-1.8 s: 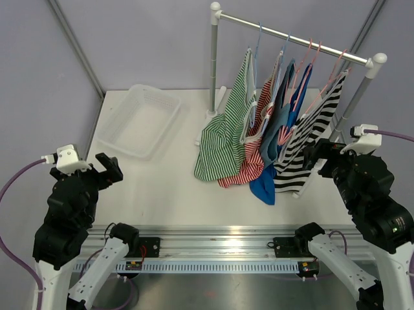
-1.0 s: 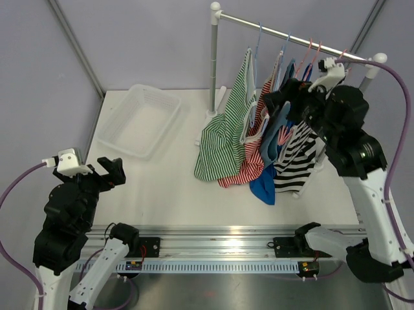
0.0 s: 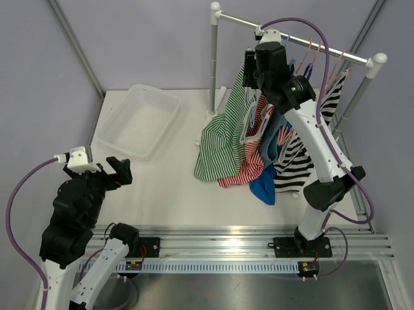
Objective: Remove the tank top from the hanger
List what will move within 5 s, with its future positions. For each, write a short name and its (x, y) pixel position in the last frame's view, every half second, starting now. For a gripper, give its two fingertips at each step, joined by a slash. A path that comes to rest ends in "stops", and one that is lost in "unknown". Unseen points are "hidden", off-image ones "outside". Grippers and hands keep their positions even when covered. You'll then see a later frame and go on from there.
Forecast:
green and white striped tank top: (225, 132) (225, 132) (225, 129) (231, 119) (229, 138) (223, 154) (221, 154) (218, 152) (211, 152) (198, 156) (199, 171)
light blue wire hanger: (254, 77) (252, 77) (251, 74) (257, 72) (241, 107) (224, 128) (219, 127) (215, 126) (212, 134) (211, 140) (198, 125)
robot's left gripper: (101, 164)/(128, 159) (105, 164)/(131, 160) (105, 164)/(132, 160) (109, 159)/(135, 155) (129, 123)/(153, 119) (164, 108)/(189, 111) (158, 112)/(178, 114) (159, 112)/(181, 114) (167, 112)/(168, 112) (132, 107)/(132, 107) (135, 127)/(135, 127)
robot's right gripper: (247, 75)/(260, 75) (252, 75)/(255, 75) (254, 73)/(254, 73) (261, 68)/(261, 68) (251, 105)/(251, 105) (230, 124)/(230, 124) (223, 125)/(223, 125) (221, 123)/(221, 123) (222, 127)/(222, 127) (226, 141)/(226, 141) (225, 140)/(225, 140)

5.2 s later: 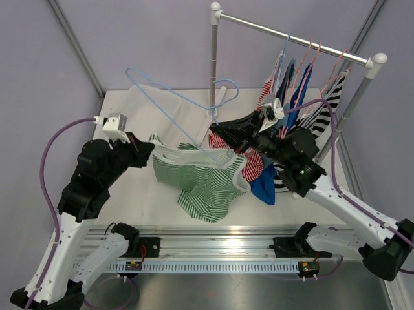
green and white striped tank top: (202, 179) (203, 184) (202, 185) (202, 185) (202, 185) (202, 185) (201, 185) (200, 185) (182, 180) (141, 153) (122, 135)
light blue wire hanger: (191, 116) (218, 89) (246, 78) (258, 63) (247, 67) (244, 70) (243, 69) (244, 65) (245, 67) stops
robot's left gripper: (154, 144)/(154, 144) (144, 165)/(162, 167) (135, 166)/(158, 169) (135, 167)/(158, 169) (134, 166)/(158, 169) (143, 164)/(166, 163) (180, 173)/(202, 176) (190, 188)/(194, 188) (171, 160)/(171, 160) (113, 110)/(113, 110) (101, 82)/(101, 82)
robot's right gripper: (212, 125)/(212, 125) (228, 83)/(228, 83) (246, 93)/(246, 93) (262, 61)/(262, 61) (249, 68)/(249, 68) (235, 66)/(262, 69) (254, 109)/(276, 103) (244, 131)/(263, 124) (247, 134)/(266, 125) (247, 133)/(266, 124) (252, 133)/(272, 123)

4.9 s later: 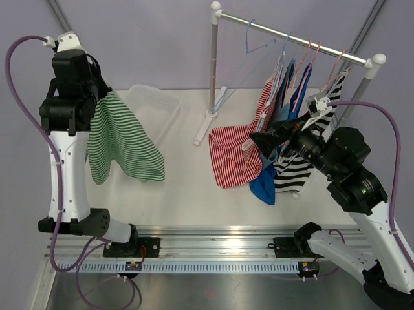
green and white striped tank top: (123, 139) (120, 112) (129, 88) (135, 107) (137, 115) stops
red and white striped tank top: (243, 142) (243, 142) (243, 142) (243, 142) (243, 142) (243, 142) (244, 139) (247, 133) (251, 128) (250, 150) (247, 162)
light blue wire hanger: (276, 85) (276, 85) (276, 85) (276, 85) (276, 85) (276, 85) (278, 84) (282, 81) (288, 81) (272, 131) (258, 154)
teal tank top: (275, 126) (275, 126) (275, 126) (275, 126) (275, 126) (275, 126) (275, 126) (275, 126) (275, 126) (269, 130) (262, 135)
robot's left gripper: (98, 82)/(98, 82) (99, 65)/(99, 65) (101, 38)/(101, 38) (111, 72)/(131, 64) (107, 87)/(128, 76) (117, 146)/(141, 141) (123, 155)/(147, 152) (124, 155)/(148, 152) (123, 155)/(147, 152) (135, 139)/(158, 136) (193, 133)/(217, 143)
robot's right gripper: (252, 133)/(271, 123) (250, 130)/(271, 121) (250, 128)/(271, 119) (257, 117)/(281, 112) (267, 85)/(295, 89) (272, 72)/(291, 75) (272, 81)/(279, 82) (275, 82)/(275, 82) (285, 79)/(285, 79) (274, 130)/(274, 130) (257, 155)/(257, 155)

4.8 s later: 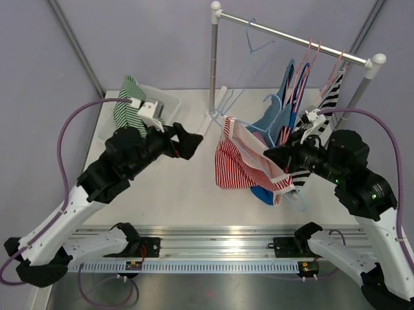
light blue wire hanger: (246, 69) (238, 63) (240, 65) (243, 66) (243, 68) (241, 71) (244, 71) (246, 71) (247, 71) (244, 71) (242, 71)
red and white striped tank top: (249, 161) (244, 163) (226, 165) (207, 167) (202, 176) (192, 186) stops
light blue wire hanger: (264, 154) (249, 155) (235, 152) (222, 150) (230, 126) (245, 82) (263, 96) (272, 99) (263, 80) (259, 73) (259, 75)
teal tank top: (264, 134) (259, 138) stops
robot's left gripper: (179, 129)/(202, 135) (195, 133)/(214, 140) (174, 129)/(174, 129) (142, 127)/(142, 127) (163, 153)/(163, 153) (146, 163)/(151, 163) (134, 165)/(159, 168) (132, 163)/(157, 166) (132, 163)/(157, 166) (134, 163)/(160, 165) (138, 163)/(163, 166)
robot's right gripper: (265, 151)/(265, 151) (248, 153)/(248, 153) (238, 148)/(238, 148) (234, 153)/(234, 153) (231, 135)/(231, 135) (243, 96)/(243, 96) (282, 107)/(282, 107) (269, 98)/(269, 98) (264, 72)/(264, 72) (257, 74)/(257, 74) (247, 73)/(270, 74)

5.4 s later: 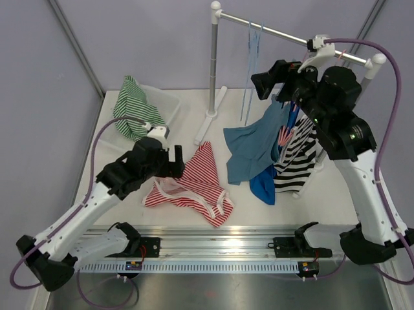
light blue wire hanger: (247, 71) (242, 70) (244, 69) (243, 67) stops
red and white striped tank top: (192, 187) (193, 187) (191, 182) (183, 167) (138, 118) (133, 113) (134, 116) (137, 120) stops
robot's left gripper: (161, 163)/(184, 166) (184, 184)/(205, 189) (194, 193)/(195, 193) (175, 156)/(176, 156) (129, 102)/(130, 102) (118, 93)/(118, 93) (131, 117)/(132, 117) (121, 108)/(137, 102) (107, 107)/(131, 98) (131, 154)/(154, 151) (134, 157)/(157, 155)
robot's right gripper: (254, 76)/(280, 73) (247, 128)/(265, 115) (252, 135)/(270, 121) (255, 136)/(272, 121) (255, 138)/(272, 121) (249, 137)/(265, 120) (241, 134)/(255, 120) (249, 117)/(267, 107) (269, 85)/(295, 89) (280, 84)/(301, 87) (283, 84)/(298, 86)

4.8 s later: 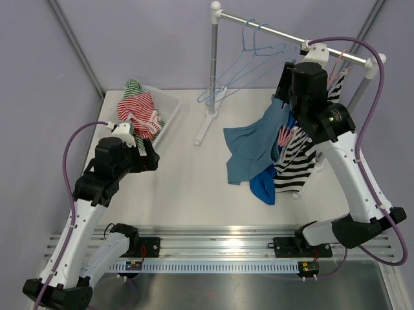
teal tank top: (257, 139) (256, 139) (256, 137) (257, 131) (257, 138) (257, 162) (245, 171) (222, 172) (219, 172) (216, 172) (211, 173)
pink wire hanger: (292, 92) (287, 92) (287, 90) (285, 87) (281, 107) (269, 136) (246, 153) (222, 148) (219, 143) (219, 146) (219, 154)
robot's left gripper: (135, 157)/(158, 156) (134, 156)/(158, 155) (136, 156)/(159, 156) (135, 156)/(158, 155) (133, 155)/(157, 155) (134, 145)/(157, 142) (162, 139)/(182, 142) (163, 136)/(180, 138) (162, 136)/(174, 137) (168, 136)/(169, 136) (149, 137)/(149, 137)
robot's right gripper: (283, 84)/(298, 86) (284, 87)/(292, 88) (287, 86)/(287, 86) (285, 83)/(285, 83) (281, 102)/(281, 102) (275, 131)/(275, 131) (248, 147)/(248, 147) (221, 147)/(221, 147) (220, 141)/(220, 141) (220, 141)/(220, 141) (222, 150)/(222, 150)

